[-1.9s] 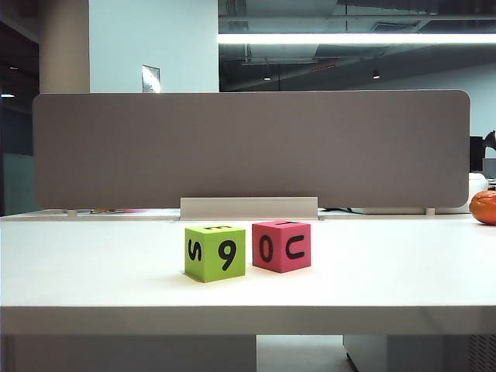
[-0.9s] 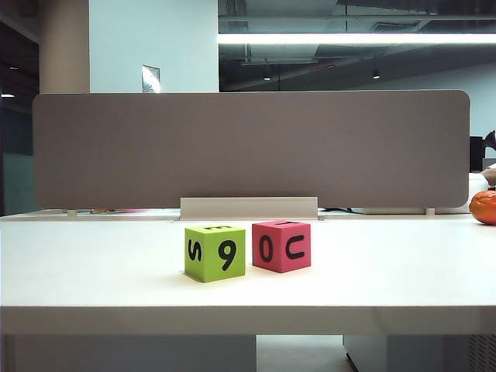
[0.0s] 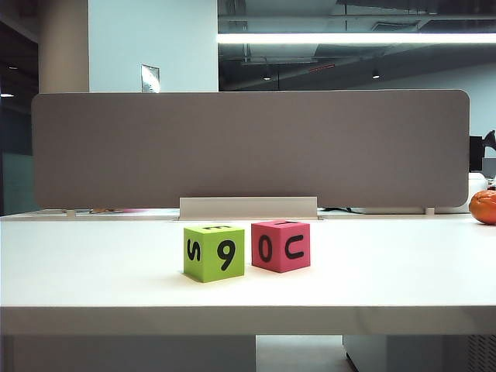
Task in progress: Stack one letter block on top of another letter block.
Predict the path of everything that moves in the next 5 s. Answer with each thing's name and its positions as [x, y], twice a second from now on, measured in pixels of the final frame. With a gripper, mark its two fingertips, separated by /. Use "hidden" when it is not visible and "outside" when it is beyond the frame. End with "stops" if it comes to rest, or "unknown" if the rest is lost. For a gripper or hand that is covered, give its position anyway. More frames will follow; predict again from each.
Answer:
green letter block: [215, 253] [215, 253] [215, 253] [215, 253] [215, 253] [215, 253] [215, 253] [218, 254] [223, 235] [237, 171] [259, 158]
robot's left gripper: outside outside [43, 57]/[45, 56] [119, 139]/[131, 132] [171, 175]/[188, 166] [189, 197]/[230, 186] [191, 234]/[237, 230] [200, 243]/[247, 255] [213, 237]/[239, 243] [224, 163]/[250, 162] [251, 132]/[277, 127]

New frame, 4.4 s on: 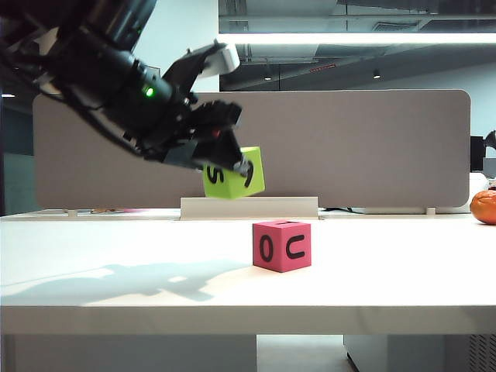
green letter block: [233, 173] [255, 160] [271, 171] [279, 188] [287, 201] [285, 197] [282, 193] [270, 201] [273, 200] [279, 193] [281, 195]
robot's left gripper: [221, 169]/[247, 170] [241, 129]/[266, 125] [260, 171]/[285, 168] [276, 197]/[302, 197] [276, 200]/[302, 199] [275, 200]/[302, 200] [272, 192]/[298, 191] [259, 199]/[286, 200] [263, 198]/[290, 199] [267, 192]/[294, 192] [265, 198]/[294, 197]

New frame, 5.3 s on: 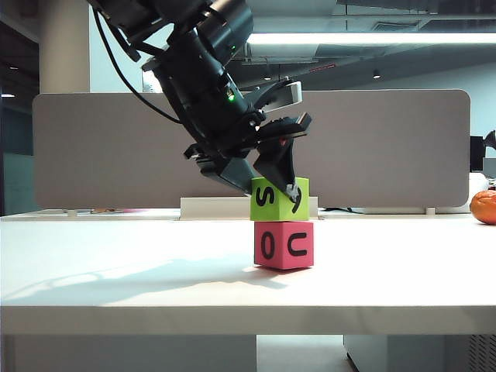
robot's left gripper: [269, 200]/[297, 199] [260, 206]/[301, 205] [252, 131]/[298, 120] [146, 21]/[148, 21] outside outside outside outside outside stops

